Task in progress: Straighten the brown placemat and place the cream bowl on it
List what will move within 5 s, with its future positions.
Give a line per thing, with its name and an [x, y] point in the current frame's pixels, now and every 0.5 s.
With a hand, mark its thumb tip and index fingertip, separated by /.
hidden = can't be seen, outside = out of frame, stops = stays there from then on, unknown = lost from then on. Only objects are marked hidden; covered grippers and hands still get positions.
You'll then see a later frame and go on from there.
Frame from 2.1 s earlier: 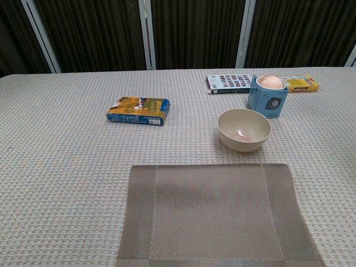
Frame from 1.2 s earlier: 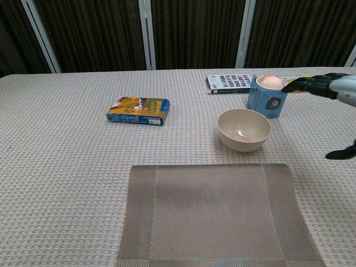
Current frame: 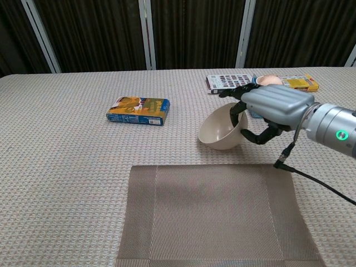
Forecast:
cream bowl: [224, 127] [313, 86] [350, 113] [355, 130] [355, 135] stops
left robot hand: outside outside outside outside outside [47, 266]/[100, 243] [83, 266]/[122, 262] [96, 266]/[132, 266] [106, 266]/[139, 266] [114, 266]/[145, 266] [120, 266]/[150, 266]
right robot hand: [242, 131]/[235, 125] [339, 85]/[332, 75] outside outside outside outside outside outside outside outside outside

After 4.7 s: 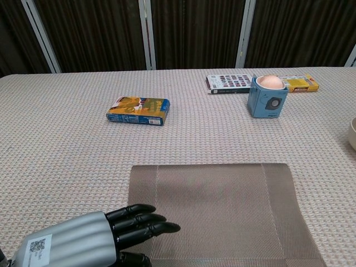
brown placemat: [216, 216] [217, 216] [217, 216] [218, 215] [219, 215] [219, 214] [218, 206] [190, 174] [156, 156] [148, 160] [149, 160]
left robot hand: [116, 266]/[146, 266] [122, 266]/[152, 266] [130, 266]/[157, 265] [143, 266]/[170, 252] [148, 263]/[161, 248] [141, 254]/[137, 246] [157, 172]/[148, 170] [128, 101]/[119, 100] [76, 81]/[76, 53] [17, 86]/[24, 27] outside
right robot hand: outside outside outside outside outside outside outside outside outside [355, 128]/[337, 68] [307, 162]/[264, 103]

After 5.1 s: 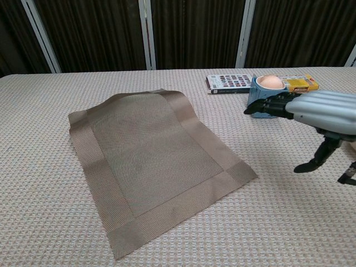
brown placemat: [149, 160] [149, 160] [149, 160] [148, 160] [144, 157] [141, 155] [136, 152] [133, 150] [136, 153] [154, 162] [259, 189]
right robot hand: [295, 170]/[245, 112] [271, 180]/[224, 127] [258, 182]/[212, 131] [248, 183]/[203, 134] [240, 177]/[196, 127] [235, 171]/[194, 122] [225, 156]/[190, 113] [218, 148]/[189, 114] [219, 144]/[199, 133] [236, 135]/[234, 145] [339, 129]/[342, 134]

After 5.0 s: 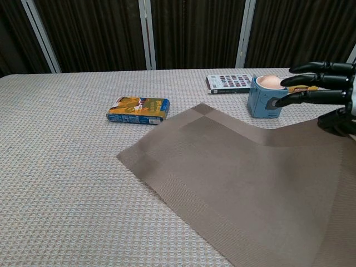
brown placemat: [259, 189] [261, 164] [259, 170] [259, 171] stops
left robot hand: outside outside outside outside [96, 154]/[123, 127] [114, 168]/[141, 144] [127, 179]/[152, 157] [134, 179]/[158, 161] [139, 178]/[162, 164] [144, 178]/[162, 169] [145, 174]/[152, 172]
right robot hand: [339, 129]/[342, 134] [309, 93]/[295, 92] [331, 70]/[274, 38] outside outside outside outside outside outside outside outside

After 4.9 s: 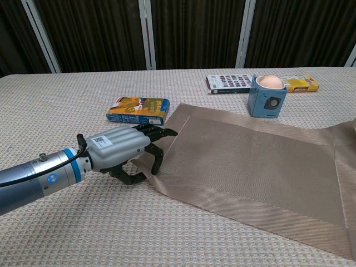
brown placemat: [258, 171] [254, 173] [239, 183] [219, 197] [211, 204] [210, 206] stops
orange and blue box: [139, 111] [138, 111] [134, 113] [124, 119] [119, 122] stops
left robot hand: [146, 175]/[154, 173] [141, 169]/[147, 168] [120, 181]/[126, 180] [94, 213]/[100, 213] [86, 241]/[92, 241] [76, 260]/[112, 237] [63, 237]/[118, 173] [25, 148]/[54, 67] outside outside outside

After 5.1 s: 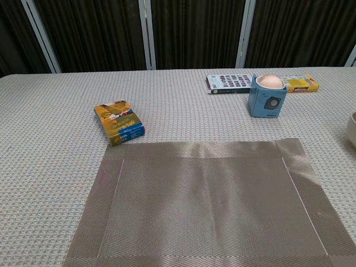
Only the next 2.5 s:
cream bowl: [355, 132] [346, 90] [235, 121] [198, 161] [198, 179] [200, 179]
right robot hand: outside [355, 116]/[355, 97] [256, 146]/[251, 134] [227, 181]/[213, 170] [249, 194]/[190, 153] [289, 159]/[224, 95]

